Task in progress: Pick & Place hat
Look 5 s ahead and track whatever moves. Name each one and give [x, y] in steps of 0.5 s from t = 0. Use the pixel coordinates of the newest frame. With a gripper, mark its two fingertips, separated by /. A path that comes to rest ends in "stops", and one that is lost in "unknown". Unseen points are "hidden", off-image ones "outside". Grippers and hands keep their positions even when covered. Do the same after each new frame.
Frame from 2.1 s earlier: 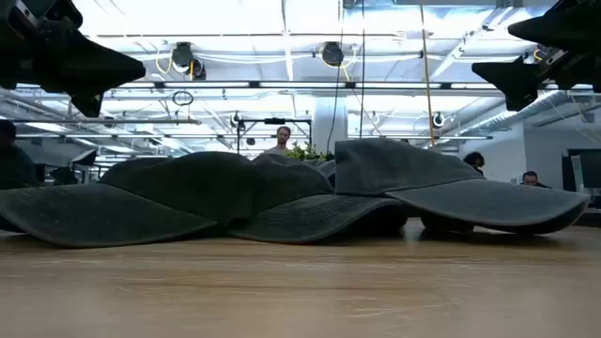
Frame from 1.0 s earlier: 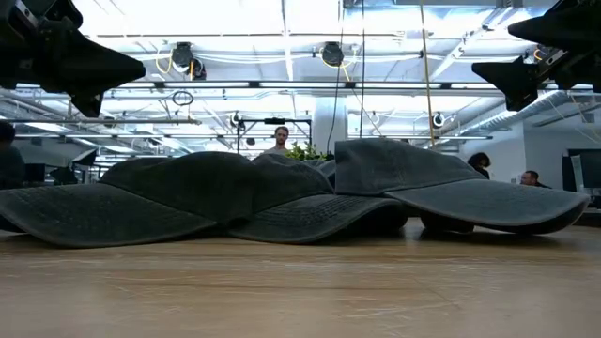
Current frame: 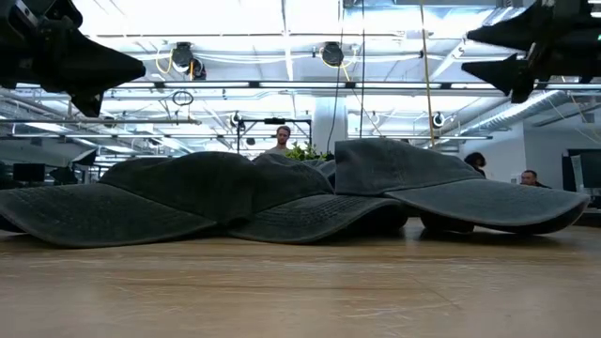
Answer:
dark grey baseball cap: [355, 184] [355, 184] [352, 184] [350, 184] [346, 182] [322, 84] hidden hidden hidden hidden hidden
faded grey baseball cap: [455, 186] [455, 186] [450, 189] [444, 192] [443, 192] [452, 191] stops
robot's left gripper: [147, 69]/[145, 64] [147, 69]/[144, 64] [147, 69]/[145, 64] [147, 69]/[145, 64] [147, 69]/[145, 64] [147, 69]/[145, 64] [147, 69]/[145, 64] [97, 94]/[88, 88] [118, 63]/[110, 56] [147, 49]/[142, 41] [182, 79]/[181, 68]
robot's right gripper: [461, 48]/[459, 73] [387, 117]/[398, 115] [359, 172]/[362, 148] [348, 172]/[355, 149] [348, 174]/[349, 172] [361, 54]/[361, 54] outside outside outside outside outside

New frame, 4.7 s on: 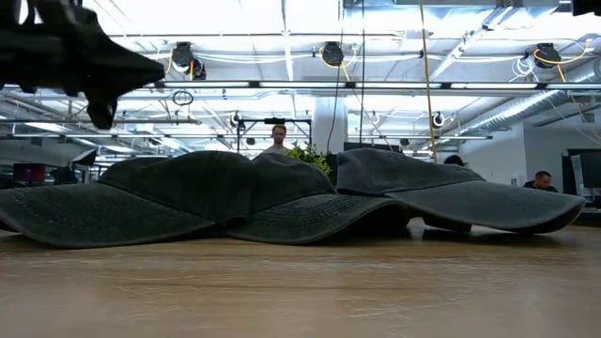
dark grey baseball cap: hidden hidden [390, 2] hidden hidden [366, 6] [278, 31] [301, 36] [344, 22] [342, 7] [341, 4]
robot's left gripper: [167, 73]/[166, 67] [233, 37]/[230, 6] outside outside outside outside outside [275, 19]/[275, 18] [314, 13]/[314, 11] outside outside
robot's right gripper: outside outside outside outside outside outside/[398, 5] [398, 34]/[403, 42] [375, 75]/[378, 79] [370, 86]/[372, 70] [394, 41]/[402, 42] [361, 16]/[360, 30]

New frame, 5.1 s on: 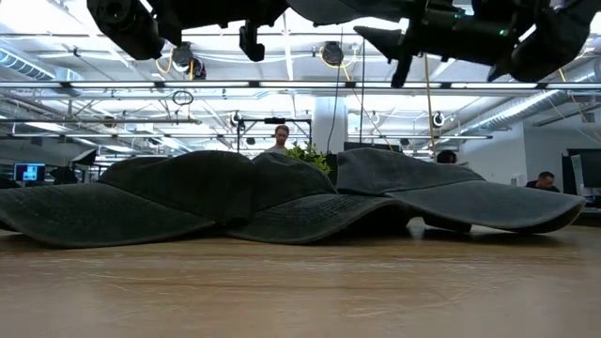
dark grey baseball cap: [342, 4] [338, 4] [332, 2] [331, 1] [331, 1] [329, 1] [325, 2] [324, 1] [331, 1] [321, 3] [215, 11]
robot's left gripper: outside outside outside outside outside outside [313, 33]/outside [311, 29]/outside outside outside outside
robot's right gripper: [360, 13]/[358, 28] outside/[330, 4] outside outside/[335, 19] outside/[337, 13] outside outside outside outside outside/[371, 16] outside/[394, 36]

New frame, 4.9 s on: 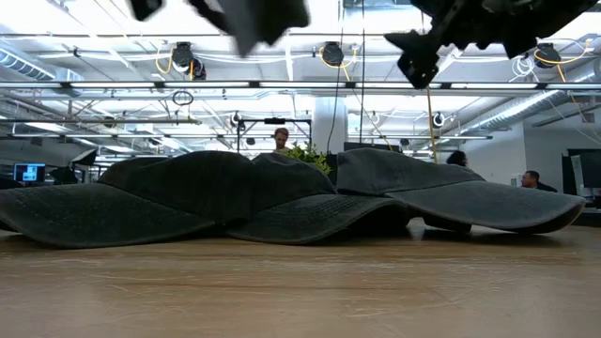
dark grey baseball cap: [252, 11] [70, 11] [21, 6] [14, 36] [20, 54] [20, 65] [12, 66] [8, 65] stops
robot's left gripper: outside outside outside outside outside outside outside outside outside [6, 103]/[22, 82] [5, 87]/[16, 58]
robot's right gripper: outside/[390, 34] [426, 1]/[404, 41] outside/[413, 36] stops

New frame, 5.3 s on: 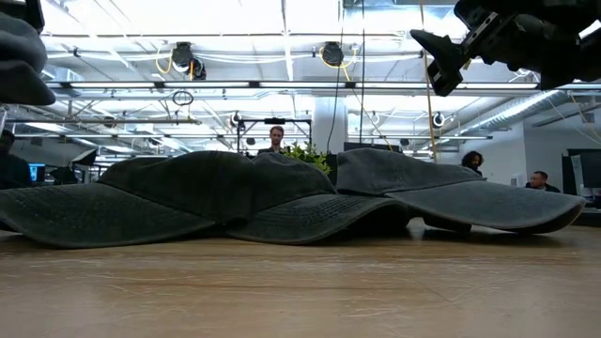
dark grey baseball cap: [9, 60] [9, 60] [8, 65] [3, 89] hidden [6, 52] [17, 62] [20, 49] [28, 33] [129, 18] [231, 3]
robot's right gripper: outside/[413, 32] outside/[413, 32] outside/[413, 32] outside/[413, 32] outside/[413, 27] outside outside outside outside/[413, 2] outside outside/[422, 2]

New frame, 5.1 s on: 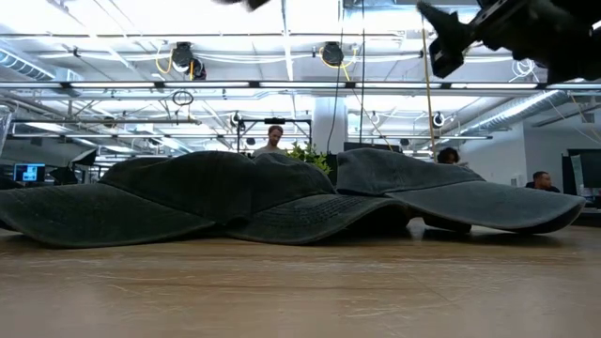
dark grey baseball cap: [244, 1] hidden hidden hidden hidden hidden hidden [548, 41] [584, 63] [587, 76] [584, 83]
robot's right gripper: outside/[415, 10] outside/[392, 25] outside outside outside outside outside outside outside outside outside

